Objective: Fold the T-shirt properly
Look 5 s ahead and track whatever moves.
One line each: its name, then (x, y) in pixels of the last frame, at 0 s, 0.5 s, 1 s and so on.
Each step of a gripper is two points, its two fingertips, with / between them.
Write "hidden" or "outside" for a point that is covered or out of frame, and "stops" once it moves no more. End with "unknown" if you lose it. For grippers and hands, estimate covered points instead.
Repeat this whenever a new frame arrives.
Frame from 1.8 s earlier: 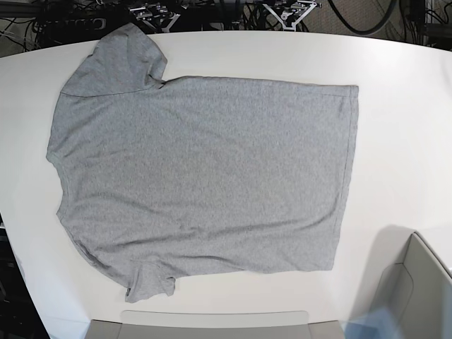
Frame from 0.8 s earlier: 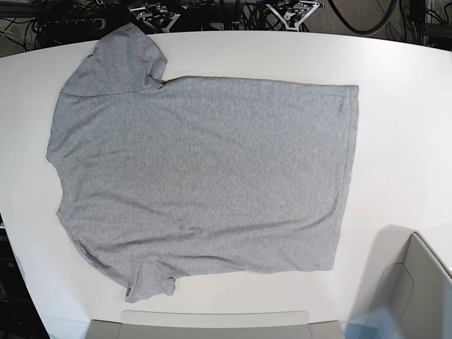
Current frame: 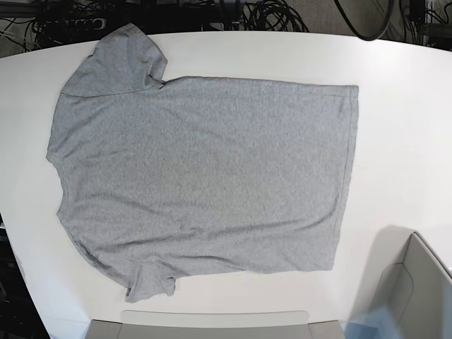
robot's left gripper: outside outside (333, 2)/(324, 2) (345, 17)/(335, 17) (345, 18)/(336, 18) (345, 19)/(336, 19) (347, 31)/(338, 31) (347, 64)/(332, 64) (374, 95)/(365, 101) (366, 88)/(357, 93) (338, 87)/(329, 90)
robot's right gripper: outside outside outside (82, 26)/(72, 24) (86, 56)/(74, 54) (89, 68)/(78, 63) (127, 61)/(118, 56) (115, 65)/(106, 60) stops

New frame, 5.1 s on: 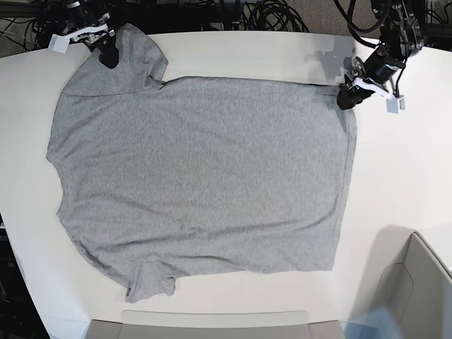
grey T-shirt: (196, 169) (203, 156) (211, 146) (214, 152) (214, 170) (214, 177) (214, 180) (212, 184) stops
robot's left gripper: (337, 84)/(330, 86) (342, 75)/(341, 75) (359, 61)/(358, 61) (373, 85)/(372, 85) (378, 116)/(377, 116) (364, 135)/(363, 135) (362, 155)/(361, 156) (356, 173)/(355, 173) (365, 177)/(354, 181) (349, 153)/(349, 154) (330, 146)/(330, 146)
robot's right gripper: (110, 65)/(102, 61) (103, 56)/(103, 56) (90, 56)/(90, 56) (98, 71)/(98, 71) (84, 125)/(83, 125) (86, 161)/(86, 161) (96, 175)/(95, 175) (96, 190)/(95, 190) (98, 200)/(82, 199) (85, 168)/(84, 168) (83, 150)/(82, 150)

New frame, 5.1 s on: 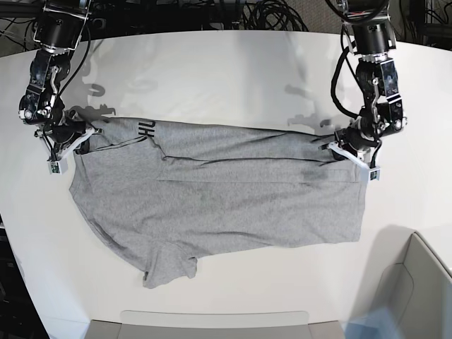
grey T-shirt: (212, 186) (220, 165) (224, 136) (220, 125) (211, 120) stops
robot's left gripper: (331, 142)/(330, 142) (337, 92)/(337, 92) (335, 55)/(334, 55) (354, 48)/(353, 48) (364, 58)/(363, 58) (364, 69)/(364, 69) (365, 89)/(364, 88) (368, 97)/(363, 96) (368, 101)/(362, 100) (366, 105)/(361, 104) (391, 158)/(376, 154)
robot's right gripper: (84, 148)/(84, 148) (90, 116)/(89, 116) (93, 85)/(93, 85) (83, 81)/(83, 81) (70, 93)/(69, 93) (66, 161)/(50, 165) (85, 214)/(74, 218) (111, 242)/(101, 243) (130, 227)/(121, 227) (134, 212)/(124, 213) (148, 213)/(139, 214)

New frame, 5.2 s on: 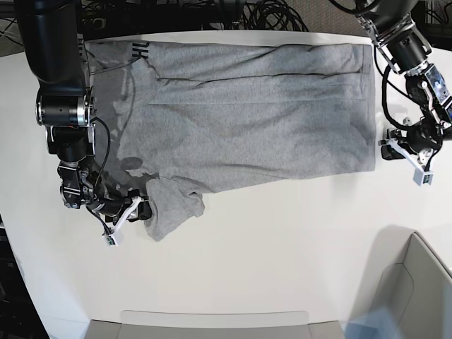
grey T-shirt: (210, 119) (210, 119) (210, 119) (209, 123) (208, 126) (209, 124) (209, 122) (208, 117) (209, 108) (207, 102) (206, 98)
robot's left gripper: (393, 150)/(380, 149) (375, 156)/(363, 155) (364, 156)/(356, 155) (358, 153)/(357, 153) (367, 154)/(365, 154) (373, 152)/(372, 152) (377, 149)/(376, 149) (374, 144)/(372, 144) (372, 125)/(370, 125) (365, 105)/(363, 104) (365, 93)/(364, 92)
robot's right gripper: (145, 212)/(135, 213) (140, 212)/(130, 213) (148, 214)/(139, 215) (139, 225)/(138, 225) (138, 236)/(137, 237) (137, 231)/(136, 231) (152, 234)/(151, 235) (126, 218)/(125, 218) (102, 196)/(101, 196) (92, 171)/(91, 171) (89, 156)/(88, 157)

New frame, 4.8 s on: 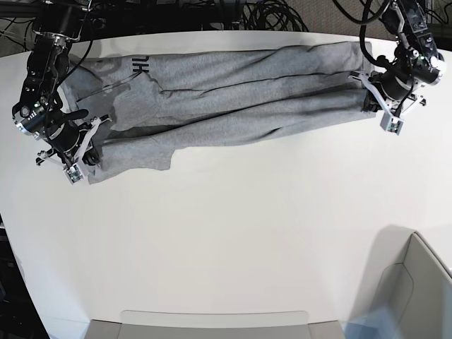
grey T-shirt: (206, 99) (206, 96) (206, 93) (206, 90) (206, 90) (206, 91) (204, 95) (203, 99) (181, 120) (173, 127) (173, 127)
robot's left gripper: (365, 100)/(364, 100) (364, 81)/(363, 81) (365, 74)/(363, 73) (373, 74)/(372, 73) (374, 65)/(368, 62) (386, 63)/(373, 58) (364, 61)/(363, 61) (354, 60)/(354, 60) (327, 97)/(327, 97) (350, 122)/(340, 118) (344, 102)/(332, 101)
robot's right gripper: (93, 161)/(92, 161) (87, 143)/(86, 143) (90, 131)/(89, 131) (83, 121)/(82, 122) (85, 110)/(84, 111) (73, 122)/(64, 124) (93, 130)/(93, 130) (130, 117)/(130, 118) (94, 139)/(93, 139) (89, 141)/(89, 141) (90, 140)/(89, 140)

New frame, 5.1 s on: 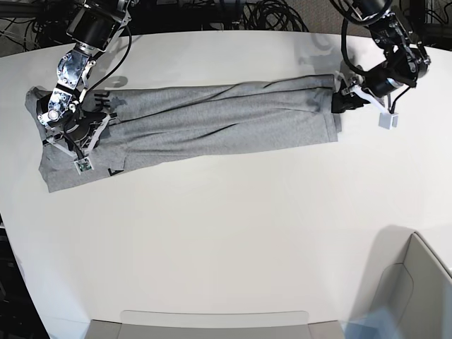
grey T-shirt: (173, 127) (172, 127) (173, 126) (192, 122) (208, 127) (182, 125) (169, 124) (165, 124) stops
robot's left gripper: (342, 101)/(330, 101) (324, 102)/(313, 100) (320, 99)/(318, 99) (348, 107)/(346, 106) (365, 125)/(363, 125) (303, 130)/(301, 128) (236, 115)/(233, 113) (225, 120)/(222, 119) (208, 120)/(202, 117) (222, 145)/(210, 139) (249, 120)/(243, 119)
robot's right gripper: (90, 140)/(89, 140) (90, 140)/(90, 140) (90, 140)/(89, 140) (77, 141)/(77, 141) (61, 153)/(55, 153) (57, 145)/(50, 145) (58, 139)/(51, 140) (58, 139)/(51, 139) (58, 139)/(51, 139) (58, 139)/(51, 140) (59, 144)/(52, 144)

